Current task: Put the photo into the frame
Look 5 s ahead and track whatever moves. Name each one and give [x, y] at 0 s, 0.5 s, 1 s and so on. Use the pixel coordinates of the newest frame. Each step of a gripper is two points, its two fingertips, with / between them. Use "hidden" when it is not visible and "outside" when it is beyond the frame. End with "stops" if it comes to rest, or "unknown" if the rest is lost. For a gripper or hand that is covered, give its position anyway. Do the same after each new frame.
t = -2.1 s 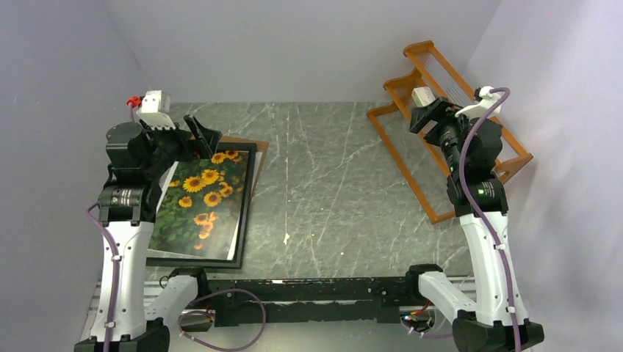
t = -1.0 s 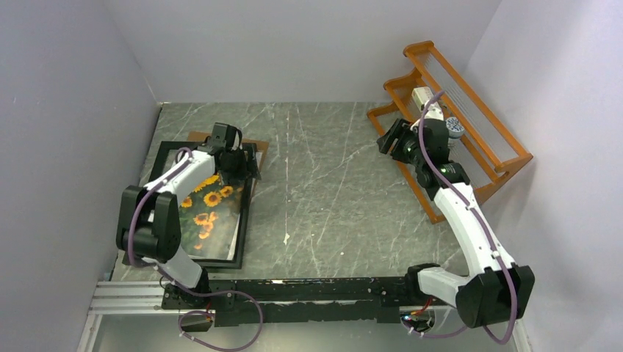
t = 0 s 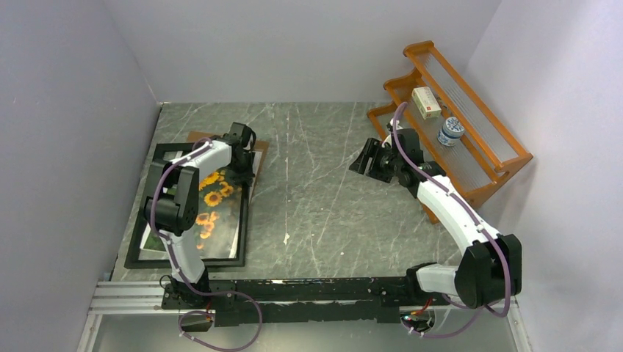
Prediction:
black picture frame: [195, 203] [195, 201] [194, 197] [192, 195] [191, 195] [188, 193] [184, 186] [191, 178] [197, 179] [196, 178] [182, 168]
sunflower photo: [202, 200] [204, 199] [205, 198] [205, 198] [205, 198] [205, 198] [207, 198] [220, 191] stops
robot's left gripper: [246, 185]/[249, 185] [243, 177]/[248, 176] [241, 171]/[246, 170] [237, 170]/[241, 170] [236, 170]/[240, 169] [218, 162]/[238, 157] [189, 133]/[221, 125] [199, 145]/[228, 136] [211, 147]/[230, 133] [229, 137]/[233, 133] [206, 129]/[212, 125]
robot's right gripper: [351, 167]/[366, 173] [309, 183]/[327, 189] [249, 200]/[264, 207] [224, 207]/[236, 213] [218, 208]/[226, 212] [217, 208]/[221, 210] [215, 200]/[219, 203] [221, 177]/[225, 180] [223, 179]/[228, 182] [219, 179]/[224, 182] [215, 165]/[227, 167]

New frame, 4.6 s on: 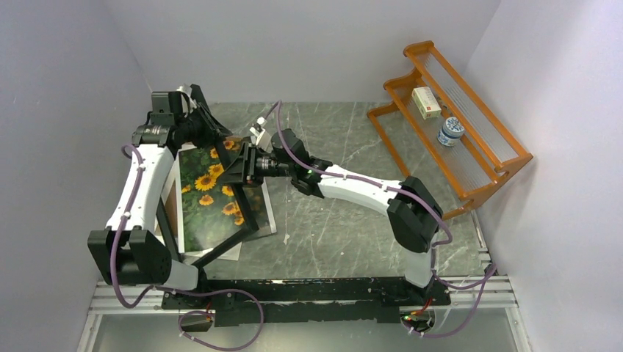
black picture frame: [195, 177] [177, 164] [188, 151] [218, 139] [241, 135] [261, 132] [282, 130] [304, 143] [316, 164] [320, 180] [326, 186]
robot's left gripper: [225, 136]/[229, 132] [201, 123]/[207, 119] [211, 113]/[216, 109] [232, 96]/[235, 92] [280, 92]/[282, 89] [299, 93]/[299, 89] [290, 100]/[293, 93] [259, 115]/[267, 100] [232, 134]/[248, 120] [226, 172]/[244, 157] [232, 181]/[250, 166]
robot's right gripper: [218, 179]/[223, 182] [221, 157]/[231, 157] [255, 140]/[270, 139] [265, 142]/[281, 140] [267, 144]/[281, 142] [271, 142]/[277, 144] [271, 141]/[274, 143] [273, 141]/[279, 143] [282, 163]/[289, 164] [277, 203]/[284, 202] [273, 207]/[285, 206]

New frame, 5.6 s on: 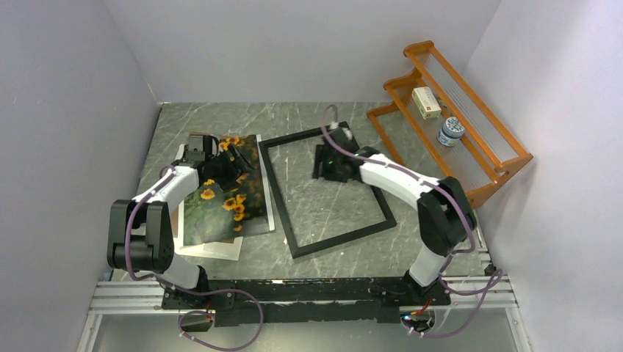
robot's left gripper: [241, 184]/[256, 171] [259, 185]/[274, 175] [268, 180]/[280, 173] [273, 175]/[283, 169] [273, 173]/[282, 168] [260, 163]/[274, 157] [229, 178]/[243, 170] [216, 197]/[230, 185] [213, 206]/[227, 193] stops
robot's right gripper: [313, 176]/[330, 178] [361, 180]/[384, 182] [371, 191]/[389, 195] [374, 202]/[385, 205] [375, 210]/[384, 214] [372, 201]/[388, 207] [352, 186]/[366, 190] [269, 199]/[282, 199] [255, 219]/[268, 218] [256, 216]/[276, 214] [257, 215]/[277, 213]

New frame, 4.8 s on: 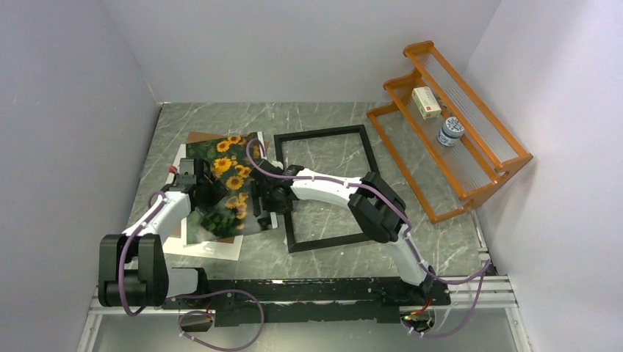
sunflower photo: [227, 185] [218, 184] [208, 181] stops
robot's left gripper: [214, 207]/[227, 193] [209, 196]/[224, 181] [200, 173]/[217, 159] [198, 190]/[212, 180] [199, 196]/[209, 189] stops
robot's right gripper: [258, 214]/[279, 213] [244, 217]/[257, 218] [230, 219]/[236, 220] [236, 232]/[246, 234] [235, 245]/[243, 249] [233, 249]/[241, 253] [234, 250]/[238, 252] [233, 248]/[236, 249] [233, 246]/[236, 248] [230, 243]/[234, 245] [231, 241]/[231, 241]

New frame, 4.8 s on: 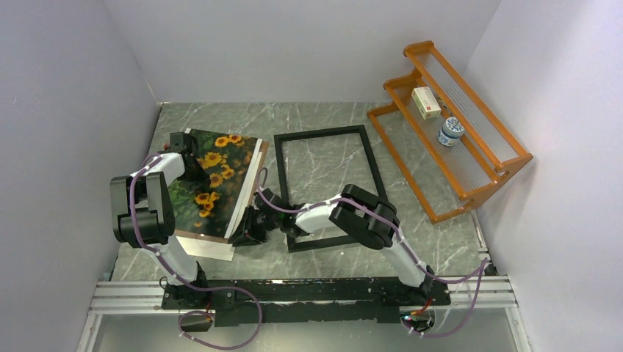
sunflower photo: [208, 182] [214, 176] [228, 169] [263, 166] [249, 170] [245, 173] [242, 177] [240, 179] stops
clear plastic sheet: [206, 194] [212, 190] [227, 182] [259, 177] [251, 178] [262, 179] [275, 181] [282, 181] [279, 178] [275, 176] [272, 174]
robot's left gripper: [202, 192]/[208, 188] [198, 192]/[209, 184] [194, 192]/[209, 180] [197, 197]/[212, 186] [193, 193]/[208, 181] [207, 185]/[220, 173] [224, 181]/[233, 172] [227, 182]/[235, 174] [226, 182]/[234, 175] [220, 181]/[229, 174] [199, 188]/[209, 179]
robot's right gripper: [229, 241]/[233, 243] [235, 238]/[236, 238] [263, 220]/[264, 219] [295, 208]/[295, 208] [285, 209]/[285, 209] [311, 204]/[311, 204] [324, 211]/[328, 210] [314, 189]/[330, 193] [307, 180]/[322, 185] [301, 174]/[303, 176] [295, 170]/[295, 170]

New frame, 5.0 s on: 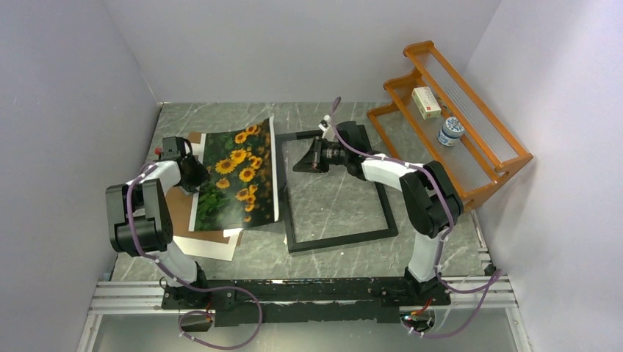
black picture frame: [332, 187] [332, 187] [332, 187] [332, 187] [332, 187] [332, 187] [330, 188] [324, 193] stops
sunflower photo: [237, 178] [230, 182] [232, 182] [232, 182] [232, 182] [232, 182] [231, 182] [227, 183] stops
clear plastic sheet: [272, 174] [281, 173] [315, 177] [323, 178] [330, 174] [333, 171] [332, 171] [324, 177] [312, 181] [310, 186] [316, 195]
robot's left gripper: [197, 190]/[209, 179] [200, 188]/[212, 177] [199, 184]/[211, 174] [217, 184]/[229, 174] [263, 187]/[276, 181] [281, 194]/[294, 191] [282, 195]/[288, 194] [269, 199]/[275, 199] [253, 189]/[269, 185] [228, 187]/[245, 178] [239, 195]/[256, 186]
robot's right gripper: [293, 169]/[293, 169] [305, 162]/[305, 162] [349, 165]/[349, 165] [357, 165]/[358, 165] [366, 147]/[366, 147] [376, 135]/[376, 135] [375, 136]/[375, 136] [360, 152]/[360, 152] [341, 156]/[341, 156] [321, 159]/[321, 159] [346, 195]/[346, 195]

